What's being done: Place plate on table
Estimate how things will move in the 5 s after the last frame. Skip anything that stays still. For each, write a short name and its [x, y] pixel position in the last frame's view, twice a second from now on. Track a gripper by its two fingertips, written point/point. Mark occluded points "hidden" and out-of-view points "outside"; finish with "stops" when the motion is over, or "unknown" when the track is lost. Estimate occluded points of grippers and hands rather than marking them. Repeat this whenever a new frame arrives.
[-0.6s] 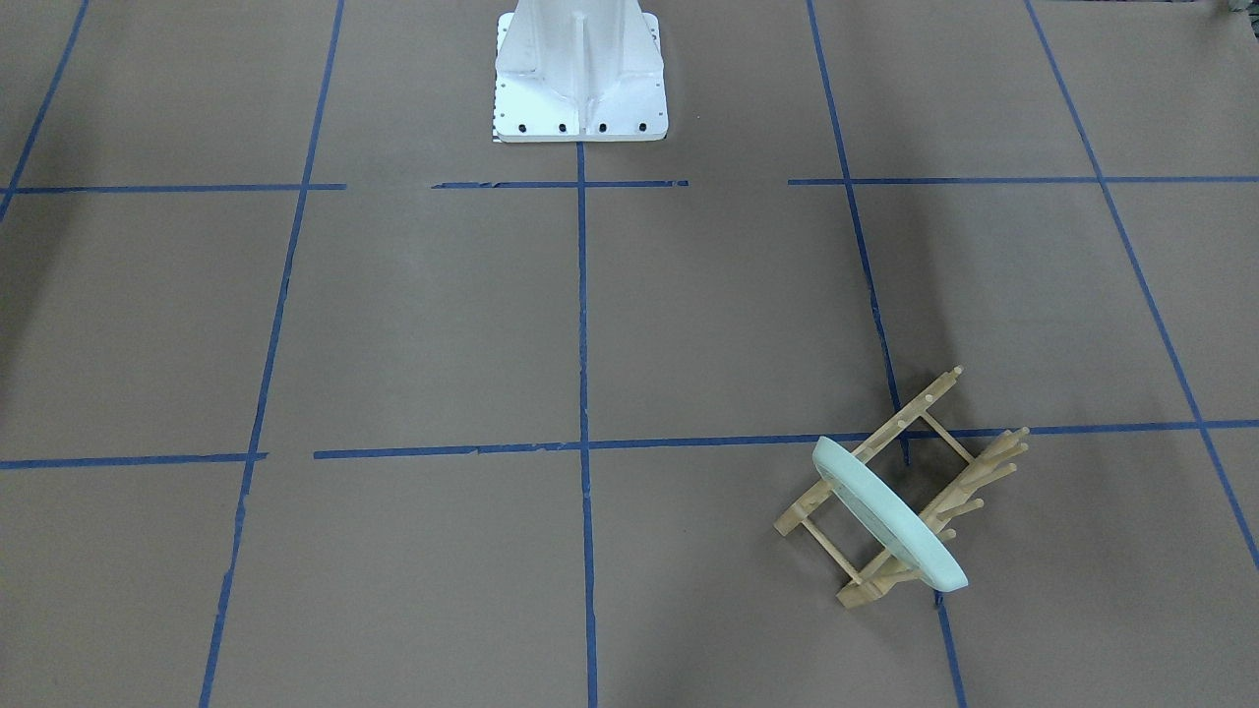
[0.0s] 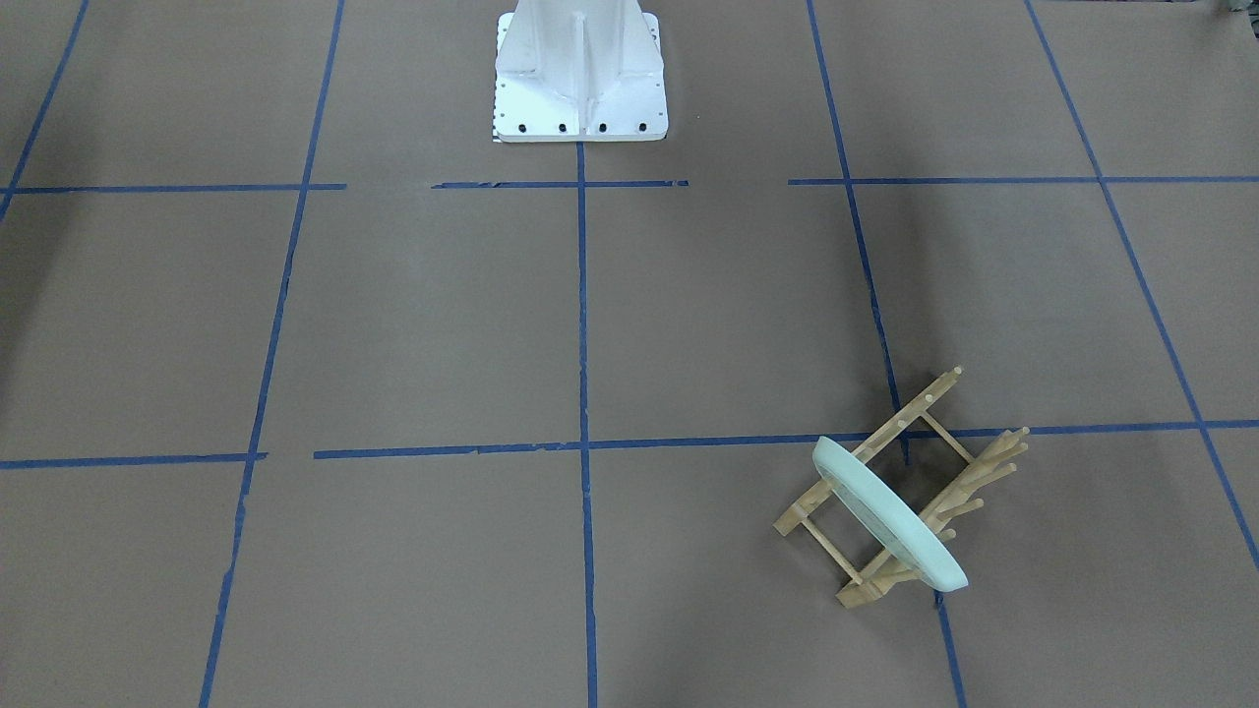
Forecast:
pale green plate: [889, 513] [889, 513] [889, 513] [889, 513] [889, 513] [889, 513] [889, 513] [891, 514] [896, 516] [909, 501] [867, 418]
robot's left gripper: outside outside outside [1244, 377]/[1217, 392] [1121, 478]/[1126, 516] [988, 517]/[998, 564] [926, 521]/[921, 560] [919, 525]/[906, 553] [906, 540]/[903, 545] [923, 520]/[923, 521] [912, 439]/[912, 440]

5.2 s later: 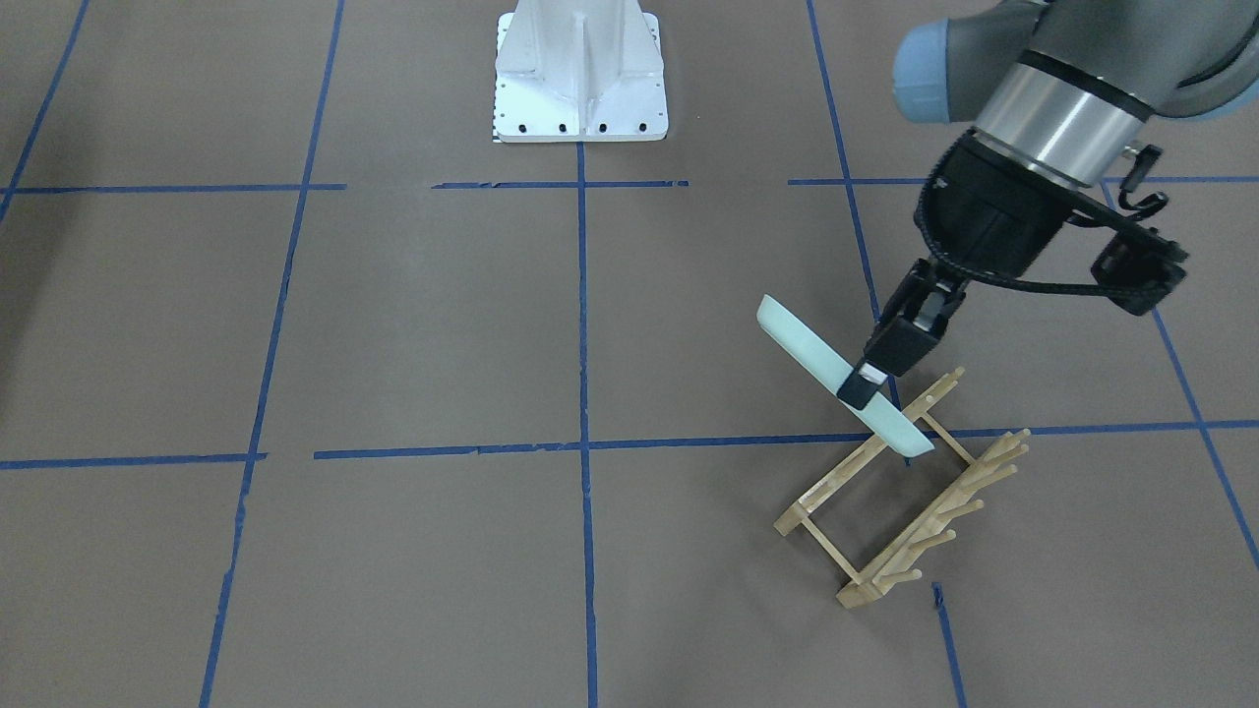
pale green plate: [844, 376] [785, 315] [737, 274] [735, 282] stops
robot's left gripper: [852, 399]/[851, 400] [737, 325]/[736, 326] [689, 316]/[687, 317] [691, 320]/[689, 322] [700, 307]/[675, 327] [811, 343]/[739, 383] [1166, 387]/[1066, 406] outside outside outside outside

